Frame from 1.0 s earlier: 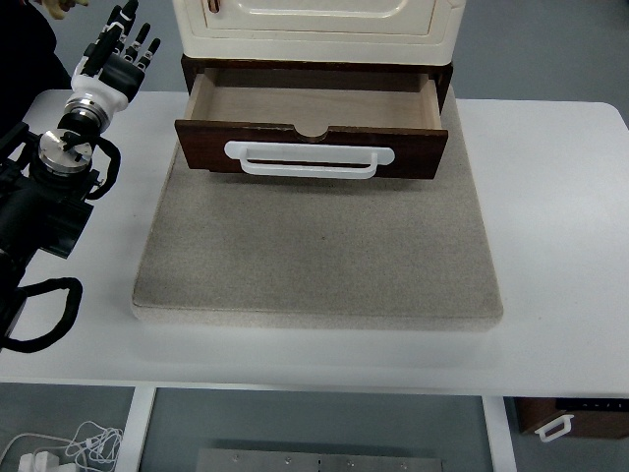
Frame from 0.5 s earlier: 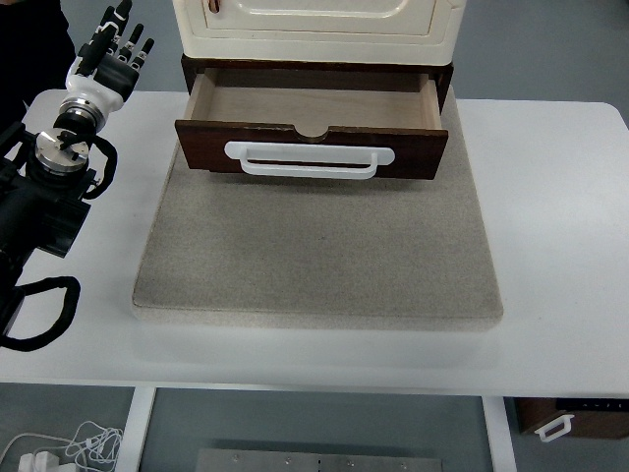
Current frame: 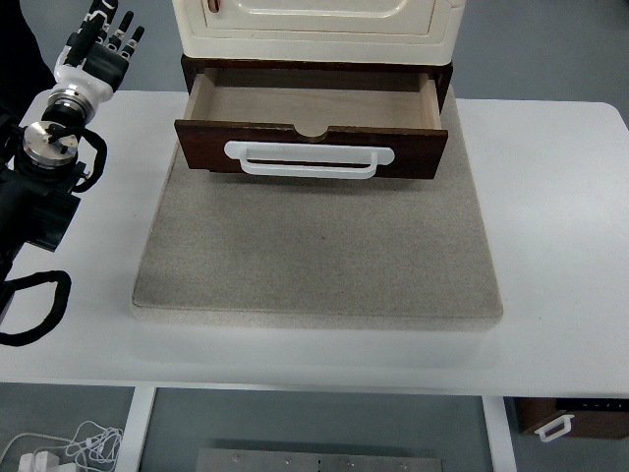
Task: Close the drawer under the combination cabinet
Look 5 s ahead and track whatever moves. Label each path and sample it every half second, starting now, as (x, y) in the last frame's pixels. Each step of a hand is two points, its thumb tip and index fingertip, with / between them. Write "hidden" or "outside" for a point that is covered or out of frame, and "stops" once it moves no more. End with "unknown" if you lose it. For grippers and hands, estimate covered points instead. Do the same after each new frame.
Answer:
black and white robot hand: (99, 16)/(112, 0) outside outside outside outside (460, 12)/(506, 0) (436, 226)/(507, 163) (382, 336)/(451, 267) (344, 325)/(398, 269) (330, 292)/(378, 239) (322, 266)/(366, 214)

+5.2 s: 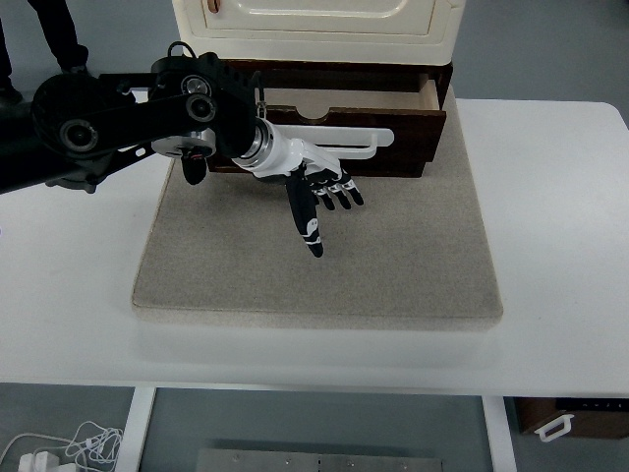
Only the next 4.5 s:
wooden drawer with white handle: (313, 113) (314, 101) (314, 92) stops
black and white robot hand: (319, 256)/(362, 204) (309, 226)/(346, 173) (301, 197)/(333, 145) (305, 201)/(339, 145) (373, 224)/(433, 161) (432, 150)/(510, 55) outside outside outside outside

